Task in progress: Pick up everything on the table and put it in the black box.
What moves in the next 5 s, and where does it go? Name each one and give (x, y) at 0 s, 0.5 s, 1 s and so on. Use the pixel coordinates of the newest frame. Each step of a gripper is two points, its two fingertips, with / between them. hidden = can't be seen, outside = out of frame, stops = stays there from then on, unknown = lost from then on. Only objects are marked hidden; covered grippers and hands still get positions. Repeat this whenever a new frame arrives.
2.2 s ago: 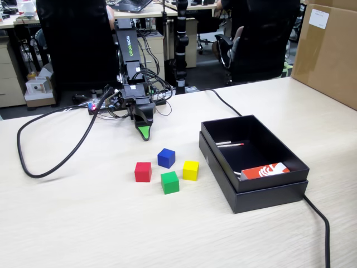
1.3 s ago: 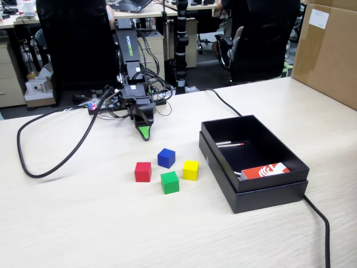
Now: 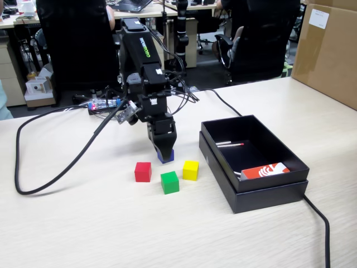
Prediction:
blue cube: (166, 155) (192, 123) (209, 136) (227, 148) (231, 151) stops
red cube: (143, 172) (143, 172) (143, 172) (143, 172) (143, 172) (143, 172) (156, 165) (190, 147) (224, 129) (240, 133) (245, 148)
black robot gripper: (163, 154)/(167, 162) (187, 125)/(195, 131) (202, 134)/(216, 139) (218, 144)/(237, 147) (193, 152)/(206, 158) (159, 159)/(163, 170) (151, 158)/(152, 170) (185, 144)/(190, 153) (218, 130)/(228, 136) (230, 129)/(245, 135) (224, 139)/(241, 146)

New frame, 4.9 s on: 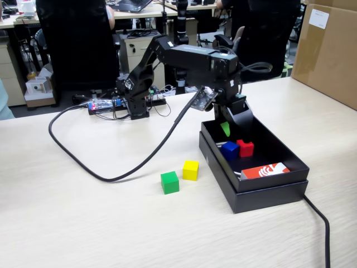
green cube: (170, 183) (170, 183) (170, 183) (170, 177) (183, 150) (237, 124) (244, 137) stops
yellow cube: (191, 170) (191, 170) (191, 170) (191, 170) (191, 170) (191, 170) (191, 170) (191, 170) (190, 169) (189, 168) (199, 132)
black robot gripper: (228, 136)/(247, 143) (207, 151)/(220, 161) (186, 165)/(194, 178) (168, 172)/(173, 187) (178, 151)/(183, 161) (231, 126)/(244, 133) (231, 134)/(248, 140) (198, 137)/(213, 142) (185, 148)/(196, 154) (186, 164)/(191, 174) (194, 132)/(203, 140)

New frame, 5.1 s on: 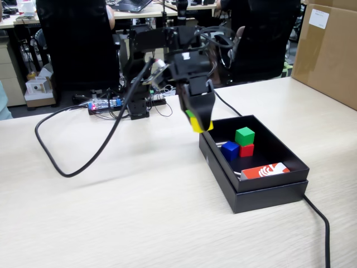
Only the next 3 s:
yellow cube: (201, 123) (228, 131) (233, 142) stops
black robot gripper: (196, 123)/(206, 131) (222, 129)/(235, 137) (210, 124)/(225, 126) (174, 113)/(187, 106) (150, 131)/(155, 126) (148, 140)/(148, 138) (148, 140)/(148, 138)

